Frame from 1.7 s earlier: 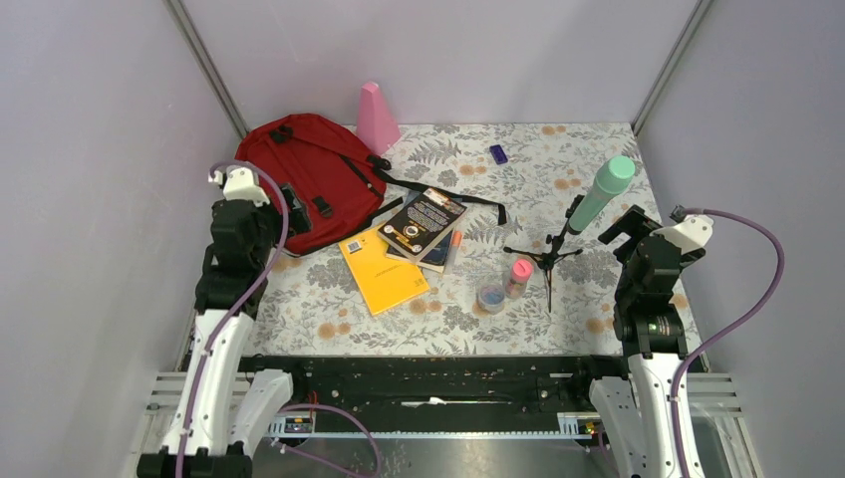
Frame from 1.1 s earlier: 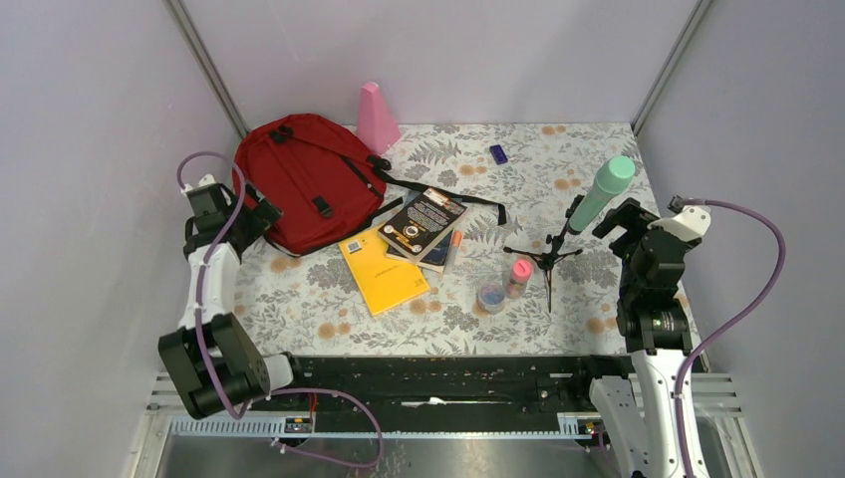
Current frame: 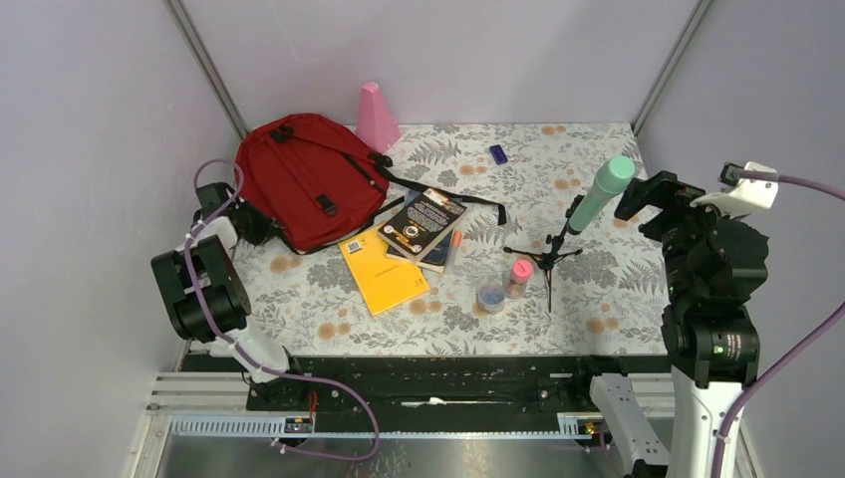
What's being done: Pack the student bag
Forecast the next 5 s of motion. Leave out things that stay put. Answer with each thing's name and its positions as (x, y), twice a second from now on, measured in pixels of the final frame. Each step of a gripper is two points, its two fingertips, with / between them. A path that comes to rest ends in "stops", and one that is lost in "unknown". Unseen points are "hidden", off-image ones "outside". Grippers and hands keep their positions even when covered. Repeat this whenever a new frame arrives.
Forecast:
red backpack: (312, 182) (317, 168) (323, 165) (305, 187) (323, 220) (343, 230) (361, 240) stops
robot's left gripper: (284, 227)/(284, 227) (291, 191)/(292, 190) (299, 134)/(299, 134) (287, 108)/(287, 108) (318, 170)/(319, 170) (388, 179)/(389, 179) (388, 175)/(421, 185) (326, 200)/(363, 202) (320, 235)/(355, 229) (326, 238)/(361, 234) (341, 244)/(357, 244)
robot's right gripper: (631, 176)/(680, 192) (625, 146)/(676, 155) (612, 99)/(662, 102) (556, 92)/(601, 91) (519, 102)/(563, 93) (488, 117)/(530, 104) (480, 136)/(523, 122) (469, 153)/(511, 138) (418, 205)/(455, 191) (411, 246)/(442, 240) (408, 264)/(438, 260)

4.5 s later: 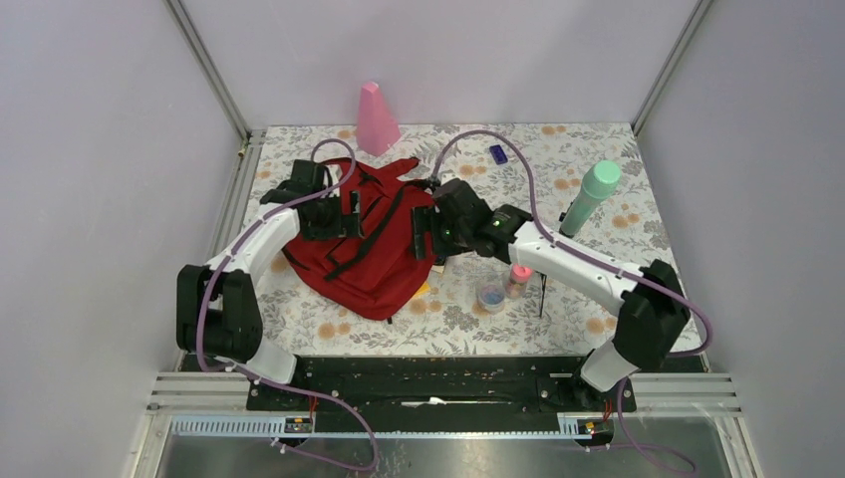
red backpack: (366, 242) (366, 242) (379, 242) (389, 250) (389, 265) (387, 262) (387, 261) (386, 260) (384, 257) (383, 252) (398, 246)
black paperback book: hidden (422, 223) hidden hidden hidden hidden hidden (421, 215) (417, 211) (413, 207) hidden
robot's left gripper: (328, 238)/(363, 235) (343, 245)/(356, 245) (359, 245)/(359, 245) (396, 262)/(396, 263) (379, 244)/(411, 251) (290, 247)/(327, 237) (284, 258)/(319, 244) (296, 260)/(319, 251) (310, 260)/(313, 258) (320, 268)/(320, 267) (368, 280)/(369, 279)
robot's right gripper: (412, 251)/(443, 246) (408, 265)/(438, 260) (435, 245)/(435, 245) (447, 208)/(447, 208) (417, 196)/(448, 188) (419, 239)/(453, 229) (444, 268)/(479, 267) (444, 272)/(474, 274) (441, 271)/(466, 272) (446, 237)/(446, 237) (431, 183)/(431, 183)

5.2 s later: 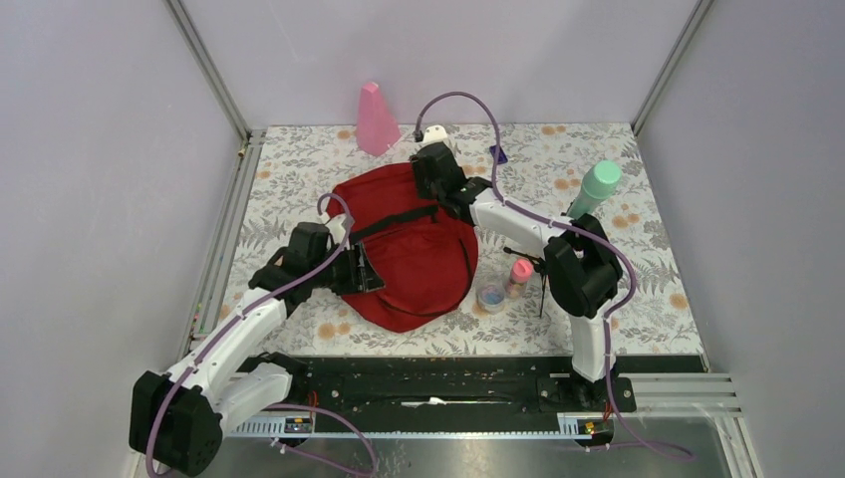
robot's left gripper: (370, 284)/(384, 282) (334, 260)/(367, 253) (313, 263)/(344, 247) (317, 263)/(346, 248) (320, 271)/(348, 257) (323, 267)/(352, 252) (331, 270)/(355, 258) (340, 270)/(354, 263) (346, 267)/(350, 265) stops
robot's right gripper: (420, 183)/(434, 179) (410, 183)/(443, 173) (381, 270)/(403, 257) (391, 329)/(398, 321) (400, 330)/(418, 311) (359, 286)/(388, 268) (361, 276)/(382, 266) (355, 273)/(363, 269) (359, 270)/(359, 270) (369, 272)/(369, 272) (368, 281)/(368, 281)

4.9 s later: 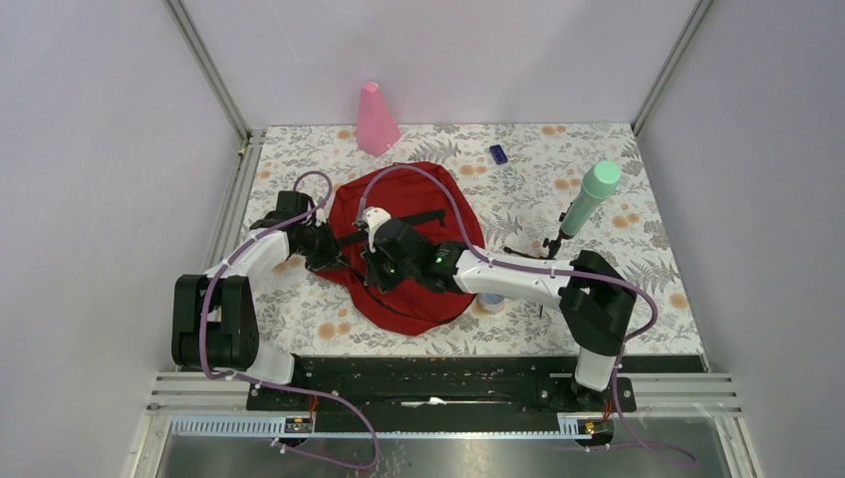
red backpack: (404, 247) (401, 244) (401, 239) (400, 236) (401, 239) (401, 239) (401, 238) (401, 234) (400, 229) (397, 223) (390, 224)
robot's left gripper: (349, 264)/(349, 264) (345, 257)/(346, 256) (336, 241)/(336, 241) (328, 227)/(329, 226) (306, 225)/(336, 214) (327, 287)/(358, 274) (347, 292)/(361, 284) (357, 281)/(358, 281) (339, 252)/(340, 252) (330, 243)/(330, 242) (317, 242)/(318, 242)
robot's right gripper: (368, 280)/(368, 280) (372, 289)/(372, 289) (385, 300)/(385, 300) (395, 308)/(395, 308) (388, 312)/(388, 312) (379, 308)/(379, 308) (380, 310)/(380, 310) (380, 308)/(380, 308) (365, 295)/(365, 295) (372, 300)/(372, 300) (390, 308)/(390, 308)

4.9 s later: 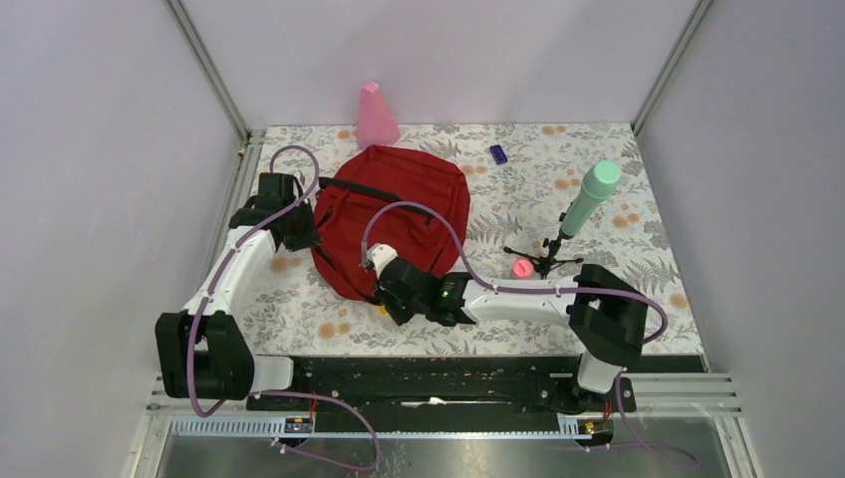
red backpack: (391, 224) (380, 224) (369, 224) (370, 231) (370, 231) (370, 230) (370, 230) (363, 230) (343, 237) (319, 246) (303, 244)
robot's left gripper: (318, 242)/(319, 242) (302, 241)/(303, 241) (287, 241)/(287, 241) (328, 230)/(363, 242) (365, 265)/(390, 289) (372, 279)/(383, 289) (381, 277)/(382, 277) (368, 267)/(369, 267) (359, 260)/(359, 260) (366, 256)/(367, 256) (327, 239)/(328, 239)
robot's right gripper: (388, 308)/(388, 308) (405, 296)/(405, 296) (417, 269)/(417, 269) (421, 268)/(421, 268) (420, 265)/(420, 265) (420, 264)/(420, 264) (428, 238)/(428, 238) (423, 218)/(423, 218) (386, 209)/(386, 209) (362, 212)/(378, 205) (404, 179)/(440, 168)

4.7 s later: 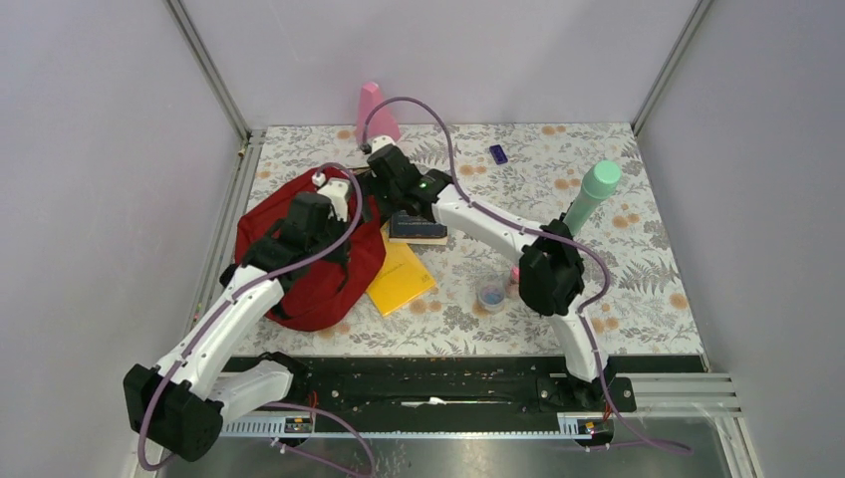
red backpack: (309, 248) (298, 239) (291, 234) stops
dark blue book: (419, 209) (419, 209) (419, 209) (419, 209) (413, 208) (401, 208) (393, 206) (388, 203) stops
robot's left gripper: (348, 245)/(349, 245) (320, 237)/(321, 237) stops
robot's right gripper: (366, 210)/(397, 196) (435, 187)/(471, 180) (433, 204)/(465, 199) (425, 211)/(451, 210) (417, 215)/(438, 218) (410, 213)/(430, 221) (409, 218)/(410, 219) (408, 206)/(408, 206) (405, 207)/(406, 207) (402, 210)/(406, 213) (394, 208)/(399, 211)

